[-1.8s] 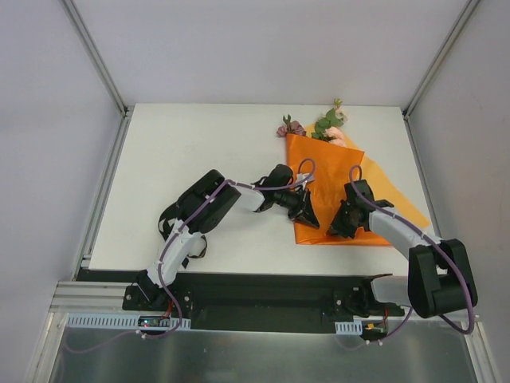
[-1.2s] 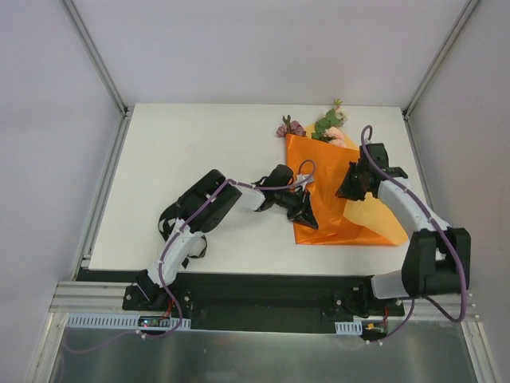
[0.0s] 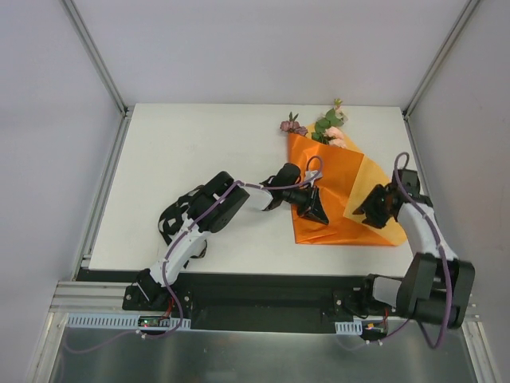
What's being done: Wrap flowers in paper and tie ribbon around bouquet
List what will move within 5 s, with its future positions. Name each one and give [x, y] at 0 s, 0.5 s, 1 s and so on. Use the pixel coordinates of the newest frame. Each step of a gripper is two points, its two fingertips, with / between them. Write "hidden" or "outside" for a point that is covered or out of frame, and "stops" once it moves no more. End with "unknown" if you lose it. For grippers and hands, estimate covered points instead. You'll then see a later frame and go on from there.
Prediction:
orange wrapping paper: [347, 195] [347, 195] [347, 195] [344, 191] [338, 187] [323, 181] [316, 179] stops
robot's left gripper: [328, 222]/[328, 221] [328, 222]/[328, 221] [328, 222]/[328, 221] [327, 222]/[328, 221] [326, 223]/[327, 223] [323, 223]/[324, 223] [319, 222]/[321, 221] [304, 217]/[306, 216] [275, 207]/[279, 205] [271, 189]/[281, 184] [278, 186]/[279, 185]
robot's right gripper: [355, 213]/[363, 221] [365, 237]/[374, 255] [369, 235]/[373, 249] [370, 238]/[371, 238] [363, 216]/[363, 216] [325, 206]/[325, 206] [320, 210]/[320, 210] [316, 209]/[316, 209] [302, 206]/[302, 206] [301, 210]/[301, 210] [299, 209]/[302, 209]

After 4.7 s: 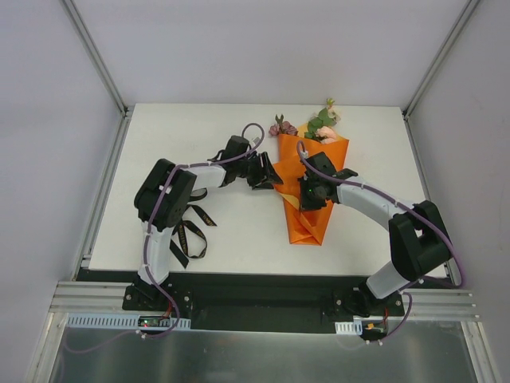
robot's left gripper: [275, 186]/[282, 182] [284, 175]/[285, 175] [287, 176]/[287, 176] [287, 174]/[289, 173] [267, 167]/[276, 165] [289, 189]/[290, 189] [286, 188]/[290, 187] [294, 204]/[295, 204] [292, 208]/[296, 207] [308, 216]/[311, 216] [302, 220]/[302, 220]
robot's right gripper: [301, 210]/[301, 210] [294, 207]/[304, 207] [290, 209]/[300, 210] [288, 213]/[296, 214] [288, 215]/[296, 215] [288, 214]/[297, 215] [293, 211]/[297, 212] [294, 213]/[296, 214] [309, 218]/[312, 219] [315, 217]/[319, 219] [319, 214]/[321, 216]

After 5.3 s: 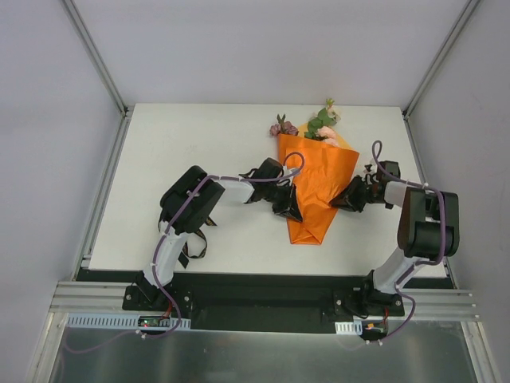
robot's left gripper: [301, 221]/[301, 221] [299, 221]/[300, 221] [299, 221]/[300, 221] [293, 219]/[302, 218] [283, 207]/[298, 205] [286, 199]/[295, 198] [300, 193]/[301, 193] [284, 200]/[292, 197] [281, 181]/[285, 179] [294, 199]/[294, 199] [288, 208]/[288, 208]
robot's right gripper: [331, 202]/[332, 204] [340, 180]/[341, 182] [355, 151]/[357, 154] [351, 177]/[363, 188] [319, 210]/[333, 218] [309, 213]/[325, 218] [310, 215]/[326, 218] [311, 206]/[327, 210] [297, 208]/[306, 210] [294, 209]/[303, 212] [303, 229]/[303, 229]

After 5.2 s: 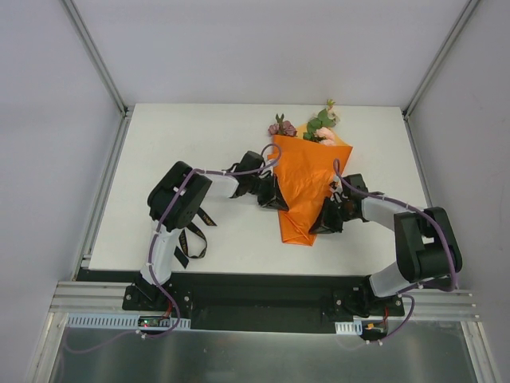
orange wrapping paper: [308, 179] [308, 179] [309, 179] [308, 178] [305, 178] [302, 178] [296, 178] stops
bunch of artificial flowers: [309, 148] [309, 148] [309, 148] [307, 148] [301, 146] [296, 145] [287, 146] stops
robot's left gripper: [289, 208]/[289, 208] [287, 209]/[288, 209] [286, 210]/[287, 210] [287, 210]/[287, 209] [288, 210]/[288, 210] [289, 210]/[289, 210] [289, 210]/[289, 210] [289, 211]/[290, 211] [283, 202]/[292, 199] [259, 182]/[274, 177] [257, 188]/[273, 181]
robot's right gripper: [310, 231]/[310, 231] [317, 219]/[317, 219] [325, 205]/[325, 205] [335, 190]/[335, 190] [339, 174]/[339, 174] [337, 164]/[337, 164] [328, 147]/[329, 148] [321, 131]/[322, 132] [346, 138]/[359, 147] [310, 185]/[324, 190] [303, 189]/[316, 193]

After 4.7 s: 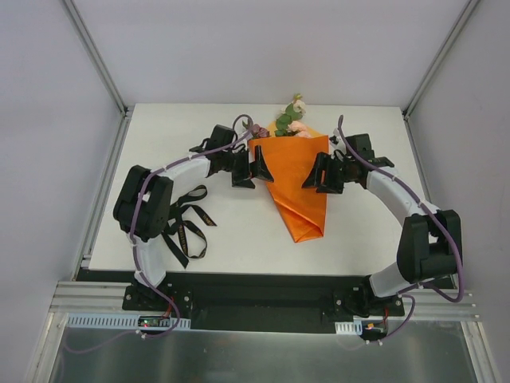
orange wrapping paper: [296, 178] [296, 178] [319, 172] [357, 163] stops
bunch of artificial flowers: [287, 147] [287, 147] [303, 144] [329, 139] stops
black ribbon: [185, 223] [185, 223] [185, 223] [185, 223] [185, 223] [185, 223] [185, 223] [185, 223] [208, 222] [240, 219] [267, 217]
robot's left gripper: [256, 186]/[273, 180] [266, 178]/[275, 173] [294, 173]/[296, 172] [331, 167]/[336, 161] [269, 189]/[281, 180] [176, 200]/[195, 189] [158, 231]/[175, 209] [143, 247]/[158, 219] [154, 248]/[169, 222] [167, 240]/[185, 219] [173, 228]/[174, 228]
robot's right gripper: [304, 186]/[317, 190] [306, 194]/[319, 198] [321, 198]/[335, 201] [345, 204]/[362, 211] [331, 191]/[353, 199] [220, 201]/[237, 195] [205, 218]/[220, 205] [204, 213]/[212, 205] [269, 203]/[269, 203] [351, 206]/[351, 206] [383, 210]/[383, 210]

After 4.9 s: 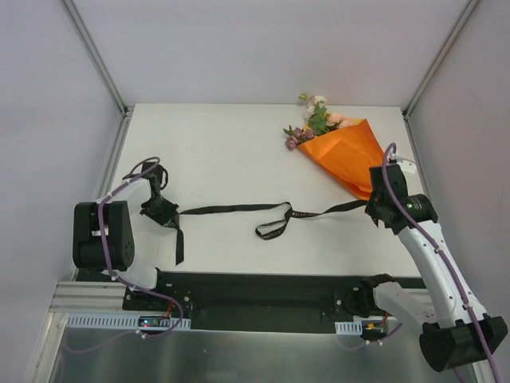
black ribbon: [267, 217] [269, 220] [271, 220] [274, 218] [277, 216] stops
robot's left gripper: [173, 229]/[174, 228] [129, 185]/[129, 184] [132, 192]/[133, 192] [128, 189]/[135, 178] [179, 176]/[195, 161] [269, 178]/[281, 167] [287, 178]/[298, 163] [319, 174]/[335, 161] [331, 174]/[344, 157] [339, 164]/[343, 157] [338, 154]/[338, 153]
robot's right gripper: [379, 209]/[379, 209] [411, 236]/[411, 236] [430, 236]/[430, 236] [447, 211]/[447, 211] [367, 197]/[387, 213] [331, 229]/[333, 230] [337, 211]/[342, 215] [356, 199]/[379, 213] [358, 208]/[382, 223] [361, 207]/[387, 222] [362, 210]/[388, 225]

